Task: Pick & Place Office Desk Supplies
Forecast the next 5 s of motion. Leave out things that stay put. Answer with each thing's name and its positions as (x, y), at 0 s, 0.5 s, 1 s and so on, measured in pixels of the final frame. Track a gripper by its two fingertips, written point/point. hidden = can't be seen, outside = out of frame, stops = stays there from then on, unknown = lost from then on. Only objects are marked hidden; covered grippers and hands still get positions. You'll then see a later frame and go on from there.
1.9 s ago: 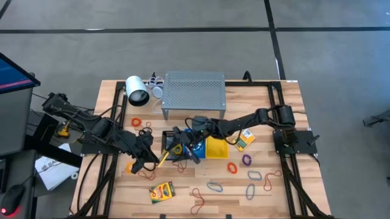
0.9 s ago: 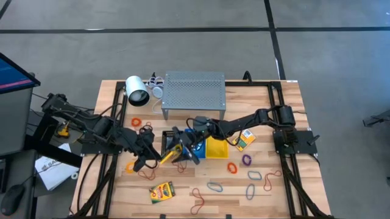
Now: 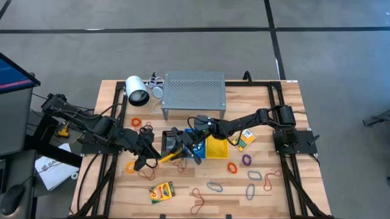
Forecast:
yellow crayon box: (167, 158) (167, 158) (167, 159) (176, 149) (182, 142) hidden hidden hidden (212, 141) stops
robot's left gripper: (161, 156)/(161, 156) (162, 155)/(162, 156) (165, 153)/(164, 160) (163, 149)/(161, 156) (161, 145)/(159, 152) (161, 146)/(160, 154) stops
robot's right gripper: (171, 160)/(168, 157) (170, 158)/(169, 157) (170, 158)/(169, 157) (174, 153)/(174, 152) (191, 136)/(191, 135) (205, 137)/(204, 137) (210, 139)/(210, 138) (212, 140)/(212, 139) (213, 143)/(213, 136) stops

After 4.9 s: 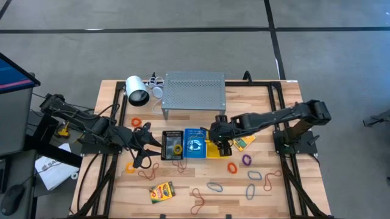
robot's right gripper: (215, 143)/(214, 134) (212, 143)/(211, 133) (213, 143)/(212, 137) (213, 141)/(213, 140) (212, 139)/(212, 138) (215, 137)/(215, 136) (216, 136)/(216, 136) (216, 137)/(216, 137) (213, 142)/(213, 140) (213, 148)/(213, 143) (218, 153)/(216, 143)

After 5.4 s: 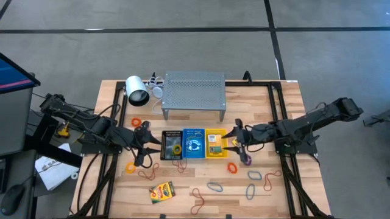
robot's left gripper: (162, 144)/(161, 151) (160, 143)/(160, 150) (164, 125)/(166, 131) (163, 108)/(166, 114) (163, 104)/(166, 110) (163, 105)/(166, 111) (156, 113)/(159, 118) (150, 116)/(154, 121) (148, 112)/(152, 116) (143, 112)/(148, 116) (141, 115)/(145, 117)
robot's right gripper: (223, 147)/(222, 138) (225, 143)/(225, 134) (219, 131)/(220, 121) (220, 127)/(222, 117) (225, 121)/(228, 112) (226, 120)/(229, 111) (226, 132)/(228, 123) (224, 137)/(225, 128) (225, 121)/(227, 113) (226, 116)/(229, 108) (225, 120)/(228, 112)

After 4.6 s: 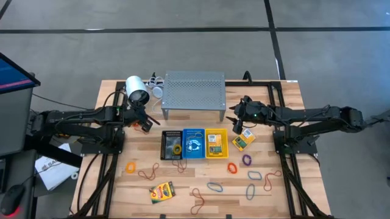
robot's left gripper: (142, 113)/(147, 116) (141, 115)/(145, 117) (139, 118)/(144, 121) (139, 122)/(143, 125) (136, 122)/(141, 124) (137, 123)/(142, 125) (137, 126)/(143, 128) (140, 130)/(145, 132) (141, 131)/(146, 133) (141, 133)/(146, 134) (145, 132)/(146, 133)
robot's right gripper: (226, 117)/(229, 109) (225, 120)/(228, 112) (224, 124)/(226, 115) (224, 124)/(226, 115) (224, 125)/(226, 117) stops

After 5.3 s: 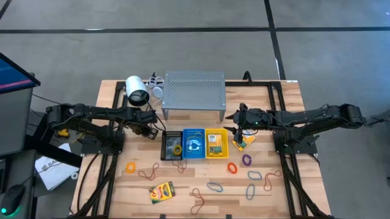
red rubber band: hidden hidden hidden hidden hidden hidden (153, 122) (159, 126) (171, 131) (180, 132) (186, 131)
robot's left gripper: (144, 133)/(146, 134) (143, 133)/(149, 135) (145, 131)/(151, 133) (145, 132)/(150, 135) (147, 131)/(147, 131) (149, 133)/(149, 134) (154, 126)/(154, 126) (156, 128)/(156, 128) (169, 135)/(169, 135) (181, 136)/(181, 136) (184, 135)/(184, 136)
robot's right gripper: (223, 127)/(225, 119) (223, 127)/(225, 119) (223, 127)/(225, 119) (223, 127)/(225, 119) (223, 127)/(225, 118) (223, 127)/(225, 118) (223, 127)/(225, 118) (217, 131)/(217, 122) (201, 137)/(199, 128) (189, 141)/(186, 132) (185, 143)/(182, 133)

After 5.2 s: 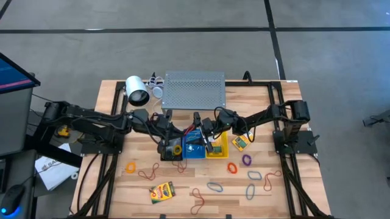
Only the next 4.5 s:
red rubber band: (188, 131) (190, 130) (190, 130) (188, 132) (188, 135) (190, 142) (191, 140) (191, 140) (191, 142) (191, 144)
robot's left gripper: (186, 135)/(186, 135) (188, 135)/(188, 135) (188, 135)/(188, 135) (188, 134)/(188, 136) (186, 127)/(185, 136) (180, 125)/(179, 134) stops
robot's right gripper: (185, 142)/(182, 133) (185, 141)/(183, 135) (184, 138)/(184, 138) (184, 138)/(184, 138) (185, 139)/(185, 139) (189, 141)/(189, 141) (190, 139)/(190, 139) (192, 141)/(192, 141) (190, 145)/(190, 145) (191, 147)/(191, 147)

